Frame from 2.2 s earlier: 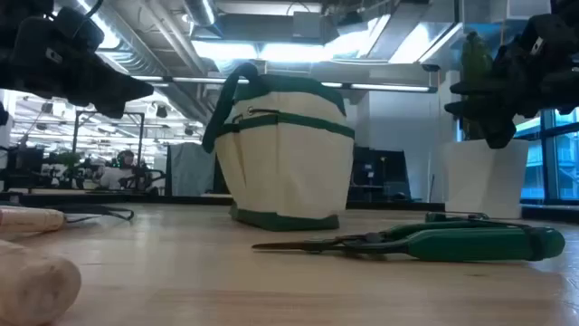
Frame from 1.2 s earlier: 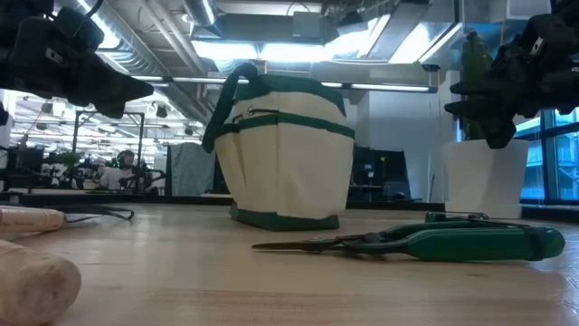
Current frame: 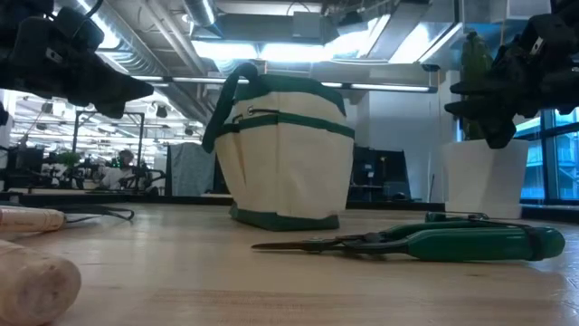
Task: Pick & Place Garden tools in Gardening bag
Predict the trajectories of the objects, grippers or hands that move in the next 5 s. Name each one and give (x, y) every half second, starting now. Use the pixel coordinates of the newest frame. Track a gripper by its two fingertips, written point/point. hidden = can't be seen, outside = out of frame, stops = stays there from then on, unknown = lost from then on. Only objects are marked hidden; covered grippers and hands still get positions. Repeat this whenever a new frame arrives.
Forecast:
robot's left gripper: (151, 91)/(151, 91) (157, 71)/(157, 71) outside outside outside outside outside outside outside (183, 47)/(183, 47) (105, 66)/(104, 57)
robot's right gripper: (451, 90)/(445, 108) (451, 91)/(445, 108) (451, 91)/(445, 108) (462, 87)/(452, 105) (478, 83)/(462, 102) (447, 70)/(441, 85) (469, 15)/(455, 32) (457, 20)/(449, 38) (433, 43)/(432, 65) (414, 78)/(419, 96) (392, 77)/(399, 95)

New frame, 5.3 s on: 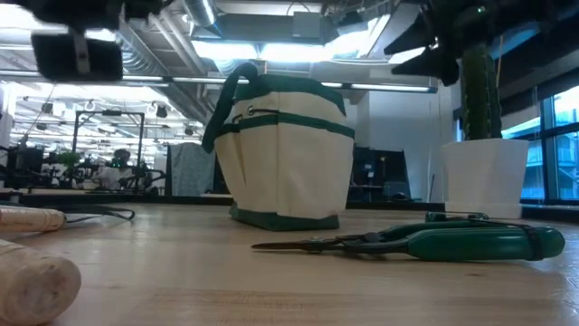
green pruning shears with curved blade: hidden hidden hidden hidden hidden hidden hidden hidden hidden (7, 174) (25, 121)
wooden-handled hand rake: (52, 217) (52, 217) (52, 217) (52, 217) (52, 217) (52, 217) (52, 217) (54, 217) (60, 218) (72, 220) (74, 220)
robot's left gripper: outside outside outside outside outside outside outside outside outside outside (27, 125)/(27, 125)
robot's right gripper: (384, 53)/(391, 72) (388, 65)/(396, 78) stops

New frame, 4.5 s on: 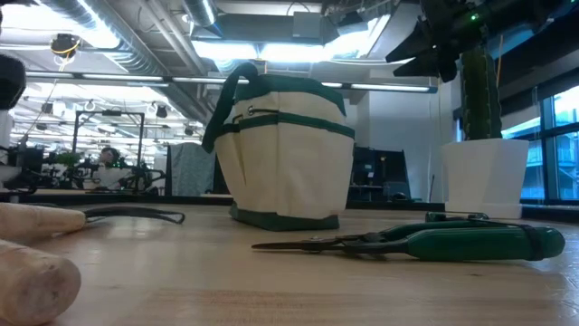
cream and green canvas bag: (282, 150) (282, 150) (282, 150) (282, 150) (282, 150) (282, 150) (282, 150) (282, 150) (280, 150) (274, 149) (268, 149)
green pruning shears with curved blade: (7, 174) (25, 121) (64, 92) (157, 38) (232, 11) (293, 47) (280, 62) (278, 73) (277, 80) hidden hidden
robot's left gripper: outside (27, 125)/(27, 125) (105, 65)/(105, 65) (162, 2)/(162, 2) outside (295, 21)/(295, 21) (285, 35)/(285, 35) (280, 37)/(280, 37) (292, 86)/(292, 86) (301, 97)/(301, 97) (283, 108)/(283, 108)
robot's right gripper: (385, 61)/(393, 75) (385, 61)/(393, 75) (385, 65)/(392, 77) (381, 67)/(390, 79) (372, 80)/(381, 89) (373, 82)/(382, 91) (374, 85)/(383, 93) stops

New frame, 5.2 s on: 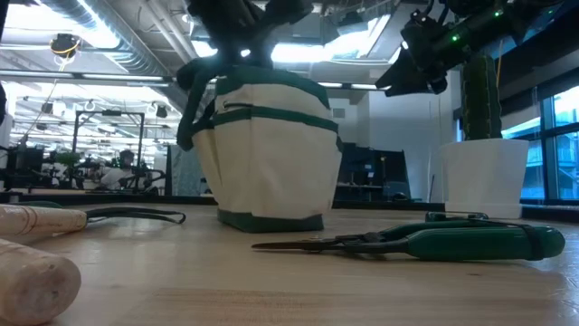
cream and green canvas bag: (266, 149) (223, 144) (206, 144) (203, 144) (201, 143) (201, 143) (203, 144) (204, 144) (204, 144) (205, 143) (216, 143)
robot's left gripper: (276, 107)/(276, 107) (243, 125)/(243, 125) (234, 115)/(234, 115) (237, 164)/(237, 164) (236, 164)/(236, 164) (238, 164)/(252, 162) (239, 98)/(264, 82) (223, 34)/(238, 3) (69, 23)/outside (57, 189)/(61, 182) (137, 184)/(142, 178)

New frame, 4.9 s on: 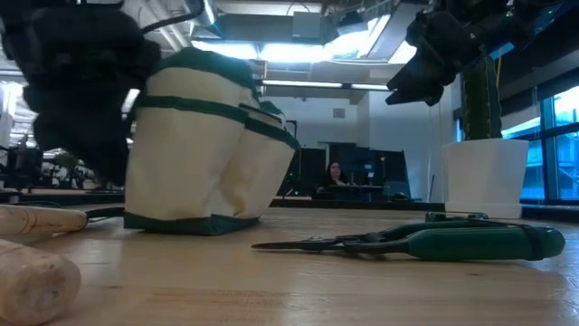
cream and green canvas bag: (206, 142) (253, 148) (261, 148) stops
robot's left gripper: (125, 185)/(130, 180) (181, 195)/(186, 192) (145, 175)/(149, 168) (157, 64)/(154, 39) (222, 40)/(221, 27) (232, 34)/(234, 23) (250, 5)/outside (277, 13)/(280, 7) outside outside outside
robot's right gripper: (386, 88)/(385, 103) (386, 88)/(385, 102) (386, 89)/(386, 104) (388, 89)/(386, 103) (412, 52)/(391, 76) (447, 82)/(425, 101) (456, 10)/(432, 33) outside outside/(421, 8) stops

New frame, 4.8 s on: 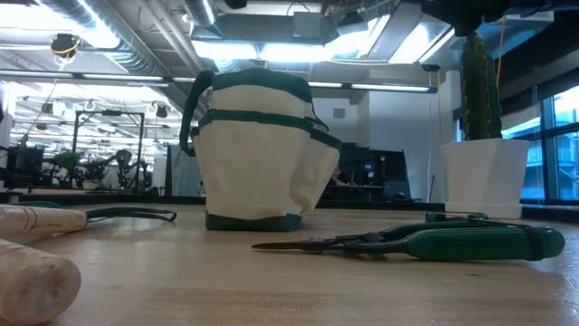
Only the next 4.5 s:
robot's left gripper: outside outside outside (230, 17)/outside (225, 35)/(224, 14) (252, 27)/(256, 18) outside (108, 118)/(106, 109) (30, 126)/(30, 126) outside
robot's right gripper: outside/(421, 8) outside/(421, 13) (436, 17)/(422, 33) (433, 34)/(418, 51) (434, 54)/(419, 71) (430, 86)/(426, 110) (466, 77)/(440, 113) (436, 88)/(417, 113) (444, 115)/(425, 130) (446, 135)/(429, 140)

